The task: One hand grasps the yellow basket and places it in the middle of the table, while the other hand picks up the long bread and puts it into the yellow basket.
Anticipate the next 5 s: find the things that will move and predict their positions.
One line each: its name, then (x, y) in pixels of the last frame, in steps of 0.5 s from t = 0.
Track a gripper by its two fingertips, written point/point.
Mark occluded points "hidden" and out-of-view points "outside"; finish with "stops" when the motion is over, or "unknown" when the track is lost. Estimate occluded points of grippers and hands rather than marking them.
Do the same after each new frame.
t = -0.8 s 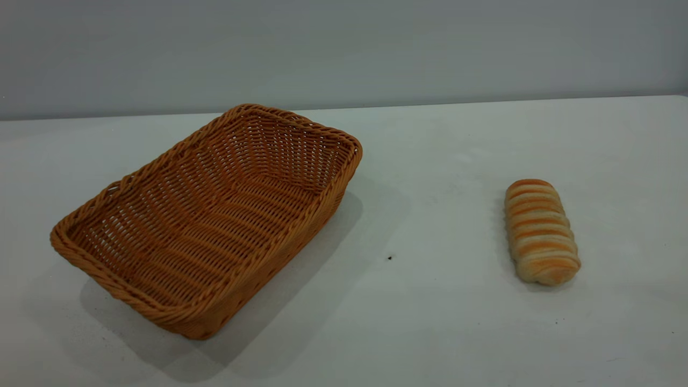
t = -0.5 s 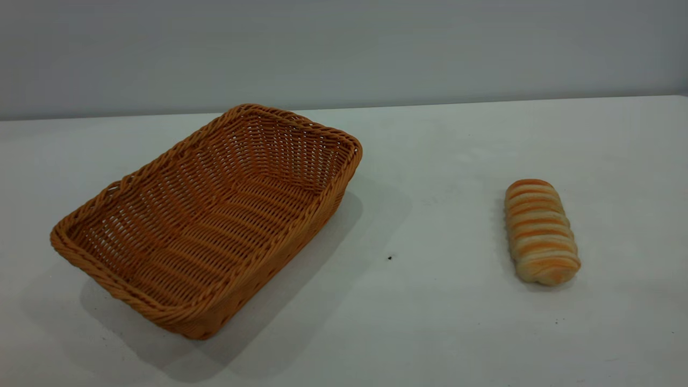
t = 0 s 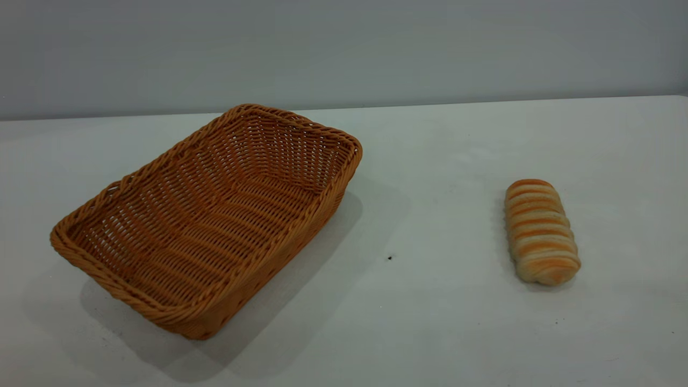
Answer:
yellow-brown wicker basket: (211, 219) (211, 219) (211, 219) (211, 219) (211, 219) (218, 219) (254, 216) (289, 213) (315, 219) (324, 224) (324, 224)
long striped bread: (542, 232) (542, 232) (542, 232) (542, 232) (542, 232) (542, 232) (542, 232) (542, 232) (542, 232) (544, 230) (533, 155)
robot's left gripper: outside outside outside outside (32, 277)/(91, 240) (94, 303)/(136, 272) (117, 286)/(125, 280) (173, 179)/(181, 178) (217, 215)/(225, 213) (186, 191)/(231, 181) (91, 10)/(139, 3)
robot's right gripper: outside outside outside outside (545, 43)/(585, 50) (537, 63)/(578, 68) (541, 62)/(582, 67) (557, 98)/(600, 97) (562, 179)/(600, 180) (535, 222)/(563, 224) (561, 157)/(564, 157)

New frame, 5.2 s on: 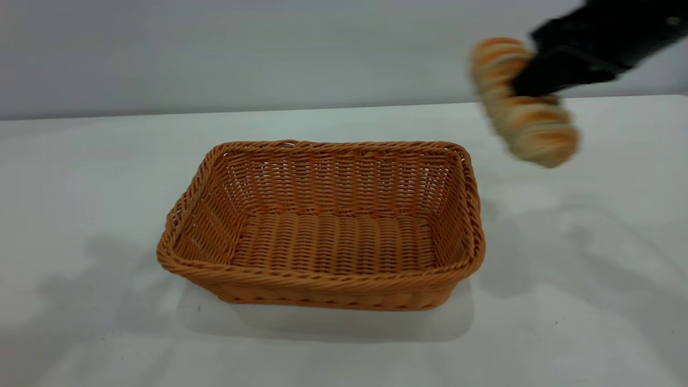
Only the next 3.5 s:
long striped bread: (523, 102) (448, 156) (372, 211) (354, 224) stops
robot's right gripper: (522, 95)/(526, 95) (365, 196)/(383, 188) (502, 111)/(535, 102) outside outside outside outside outside

